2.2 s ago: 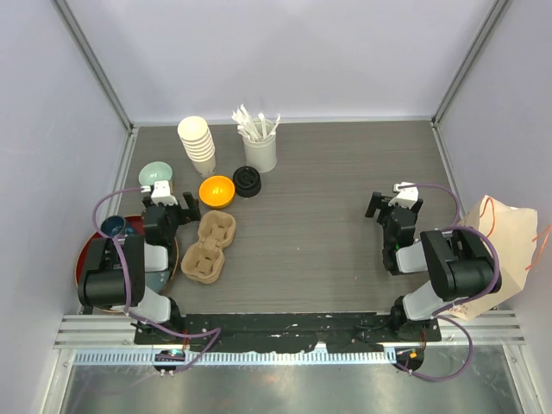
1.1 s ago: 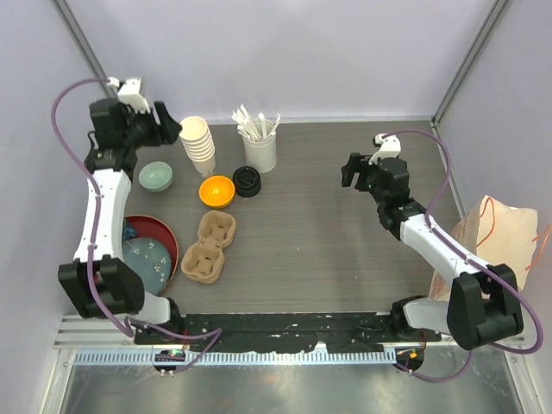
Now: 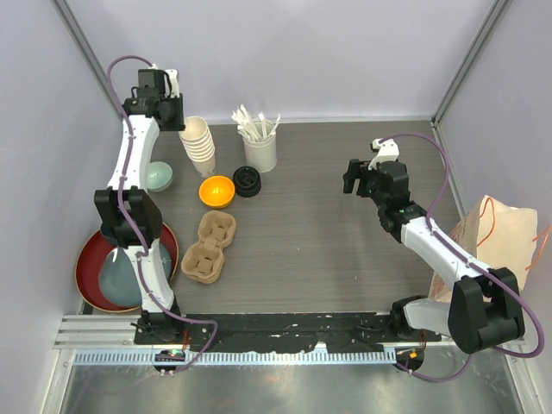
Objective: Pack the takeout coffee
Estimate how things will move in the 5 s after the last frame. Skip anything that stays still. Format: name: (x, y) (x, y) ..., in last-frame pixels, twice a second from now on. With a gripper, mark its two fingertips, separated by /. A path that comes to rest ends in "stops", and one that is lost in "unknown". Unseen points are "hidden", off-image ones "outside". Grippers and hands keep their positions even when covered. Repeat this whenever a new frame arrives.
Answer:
white paper cup: (195, 137) (195, 137) (194, 130) (188, 111) (222, 139) (248, 169) (255, 184) (279, 189) (317, 198) (323, 206) (323, 206)
robot's left gripper: (177, 127)/(183, 127) (181, 128)/(181, 128) (180, 121)/(180, 121) (173, 106)/(174, 106) (194, 107)/(195, 108) (244, 163)/(244, 163) (248, 168)/(248, 169) (244, 164)/(262, 176) (204, 141)/(232, 149) (178, 133)/(207, 136) (170, 118)/(192, 120)
robot's right gripper: (345, 176)/(370, 175) (345, 176)/(371, 175) (343, 179)/(368, 178) (339, 183)/(363, 180) (312, 161)/(337, 155) (274, 161)/(295, 151) (267, 175)/(277, 170) (286, 178)/(286, 178) (338, 191)/(338, 191) (333, 197)/(343, 196) (328, 193)/(347, 189)

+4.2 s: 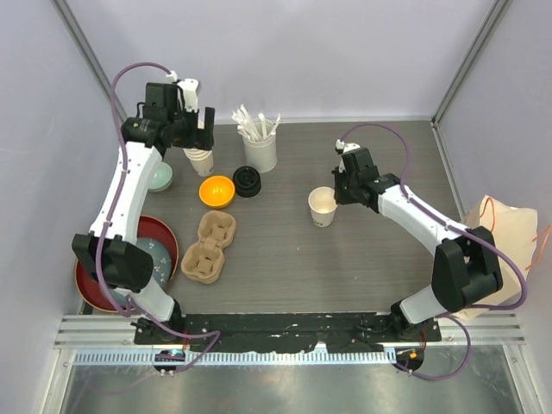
white paper cup: (197, 141) (197, 141) (197, 141) (198, 138) (195, 132) (188, 120) (218, 127) (257, 189) (273, 213) stops
robot's left gripper: (184, 137)/(214, 142) (174, 121)/(201, 123) (171, 123)/(188, 123) (182, 127)/(183, 127) (183, 126)/(183, 126) (174, 112)/(174, 112) (177, 91)/(178, 91) (254, 187)/(254, 187) (266, 197)/(266, 197) (267, 194)/(271, 197) (260, 163)/(271, 171)
robot's right gripper: (337, 197)/(338, 197) (328, 199)/(346, 196) (328, 192)/(347, 188) (328, 192)/(348, 188) (329, 193)/(348, 189) (328, 194)/(347, 190) (329, 189)/(350, 185) stops

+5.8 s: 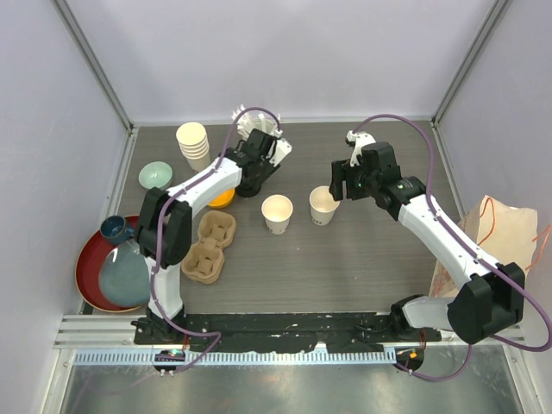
black cup lid: (247, 179) (247, 179) (247, 175) (253, 179) (270, 199) (275, 208) stops
robot's left gripper: (250, 173)/(257, 181) (251, 180)/(255, 184) (252, 181)/(252, 181) (257, 173)/(257, 173) (277, 202)/(277, 202) (282, 214)/(282, 214) (285, 212)/(285, 213) (285, 214)/(285, 214) (282, 211)/(288, 218) (280, 195)/(284, 199) (251, 192)/(255, 193)
robot's right gripper: (331, 190)/(353, 185) (329, 191)/(351, 186) (329, 192)/(351, 186) (329, 192)/(351, 187) (329, 194)/(351, 189) (330, 194)/(353, 189) (330, 194)/(353, 189) (330, 194)/(353, 189) (330, 194)/(353, 189) (330, 194)/(351, 189) (285, 196)/(301, 188)

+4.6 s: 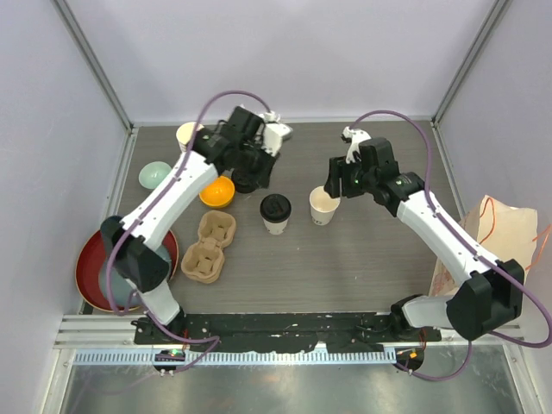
robot's left gripper: (267, 184)/(269, 186) (255, 194)/(259, 195) (263, 202)/(265, 203) (264, 203)/(266, 203) (263, 200)/(266, 201) (262, 203)/(265, 203) (264, 204)/(268, 205) (265, 207)/(268, 207) stops
robot's right gripper: (325, 189)/(342, 185) (283, 200)/(299, 193) (279, 204)/(294, 197) (279, 206)/(292, 200) (280, 202)/(294, 195) (281, 201)/(289, 198) (281, 205)/(288, 203) (285, 205)/(288, 204) (287, 206)/(289, 205) (287, 206)/(290, 205) (283, 209)/(298, 204)

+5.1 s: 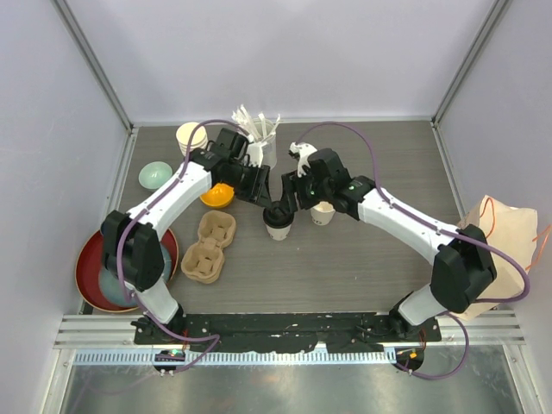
robot's right gripper: (281, 205)/(297, 197) (283, 221)/(282, 208) (283, 225)/(280, 214) (283, 224)/(280, 216) (280, 222)/(278, 216) (279, 221)/(278, 217) (278, 221)/(278, 217) (277, 220)/(277, 216) (277, 220)/(277, 216) (278, 224)/(278, 213) (279, 227)/(280, 214)

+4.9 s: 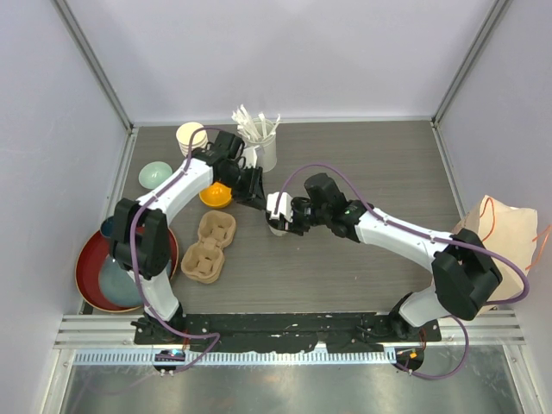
robot's left gripper: (262, 208)/(267, 207) (258, 203)/(265, 203) (235, 176)/(244, 180) (240, 180)/(241, 190) (243, 180)/(242, 189) (242, 183)/(241, 190) (240, 185)/(240, 186) (242, 189)/(242, 189) (242, 184)/(242, 187) (240, 184)/(241, 197) (229, 168)/(248, 188)
robot's right gripper: (279, 227)/(280, 214) (277, 224)/(279, 208) (278, 216)/(283, 199) (284, 219)/(288, 203) (284, 219)/(289, 203) (284, 222)/(288, 205) stops

